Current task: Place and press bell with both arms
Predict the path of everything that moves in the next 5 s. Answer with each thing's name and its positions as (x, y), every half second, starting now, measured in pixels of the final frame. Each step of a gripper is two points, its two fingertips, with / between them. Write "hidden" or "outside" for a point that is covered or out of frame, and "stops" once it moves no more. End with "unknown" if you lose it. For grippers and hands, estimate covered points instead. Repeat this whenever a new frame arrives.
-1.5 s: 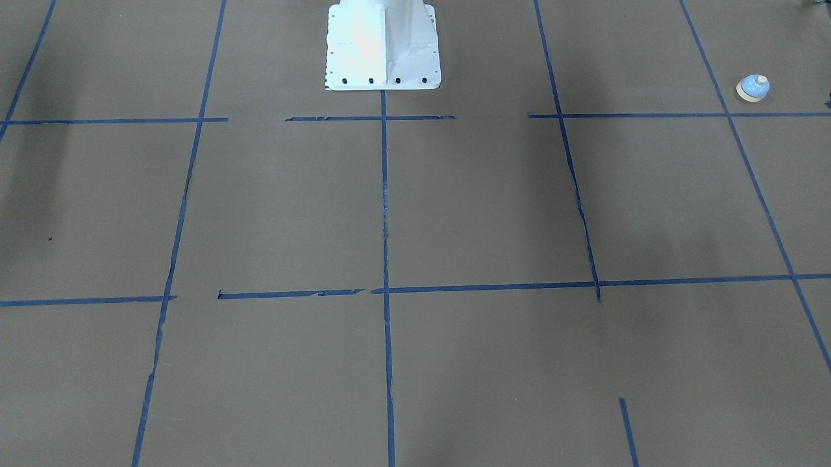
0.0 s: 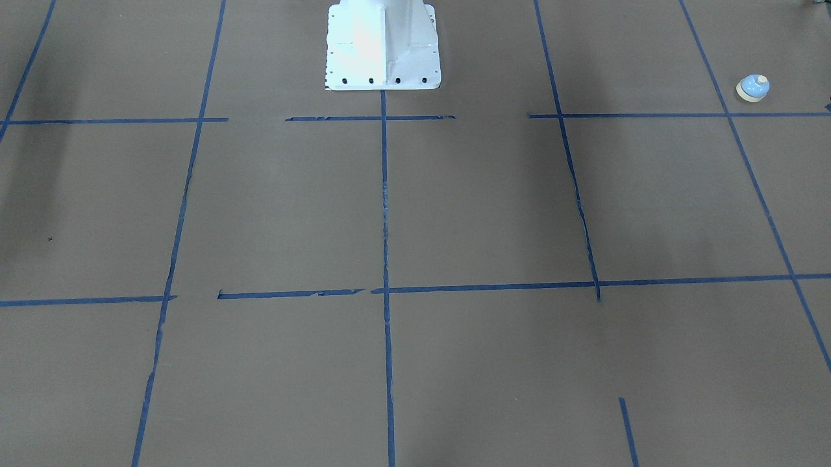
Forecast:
light blue bell: (753, 88) (753, 88) (753, 88) (753, 88) (753, 88) (753, 88) (753, 88) (753, 88) (753, 88) (687, 102) (606, 124)
robot's left gripper: outside outside/(820, 99) (814, 110)/(768, 105) (807, 95)/(766, 93) (791, 92)/(752, 90) (779, 88)/(741, 85) (778, 88)/(741, 83) (774, 91)/(737, 85) (757, 94)/(732, 89) (716, 94)/(692, 87) (614, 128)/(590, 122)

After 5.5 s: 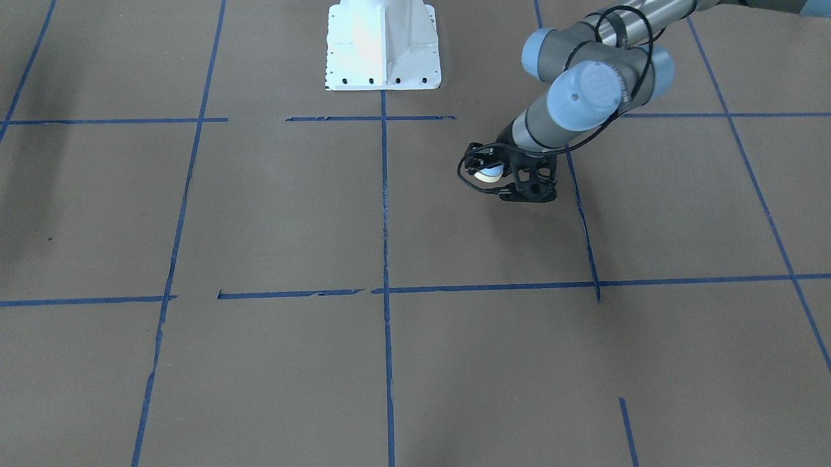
light blue bell: (488, 169) (411, 215) (396, 227) (390, 234) (383, 241) stops
robot's left gripper: (499, 172)/(470, 170) (423, 217)/(392, 218) (407, 238)/(376, 240) (398, 244)/(366, 246) (399, 245)/(352, 248) (421, 232)/(371, 231) (524, 186)/(476, 181) (638, 150)/(592, 143) (712, 140)/(664, 136) (736, 138)/(687, 134) (738, 137)/(688, 133)
robot's right gripper: outside outside outside outside outside (15, 167)/outside (195, 189)/(143, 192) (347, 210)/(304, 206) (379, 228)/(373, 227) (385, 238)/(385, 238) (380, 246)/(380, 246)

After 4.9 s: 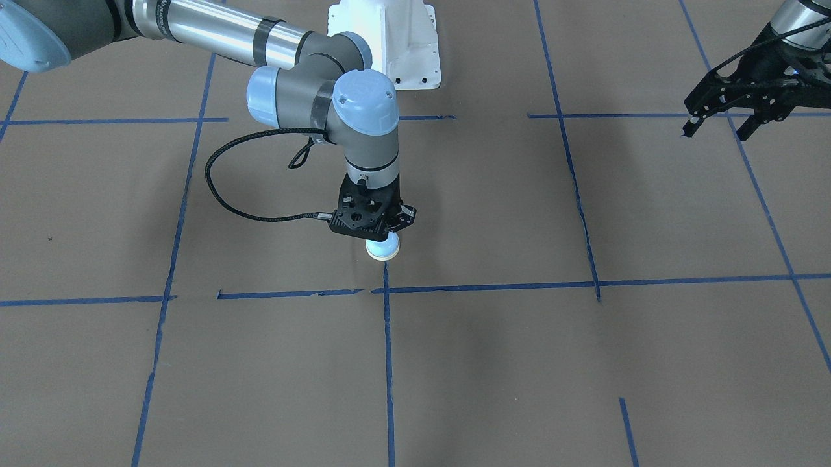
robot's left gripper: (738, 138)/(688, 134) (739, 135)/(688, 131) (738, 135)/(688, 131) (738, 135)/(688, 131) (742, 135)/(692, 130) (797, 125)/(743, 116) outside/(816, 102) outside outside stops
robot's right gripper: (381, 244)/(381, 244) (380, 245)/(380, 245) (381, 244)/(381, 244) (348, 223)/(348, 223) (194, 177)/(185, 177) (17, 158)/outside outside outside stops

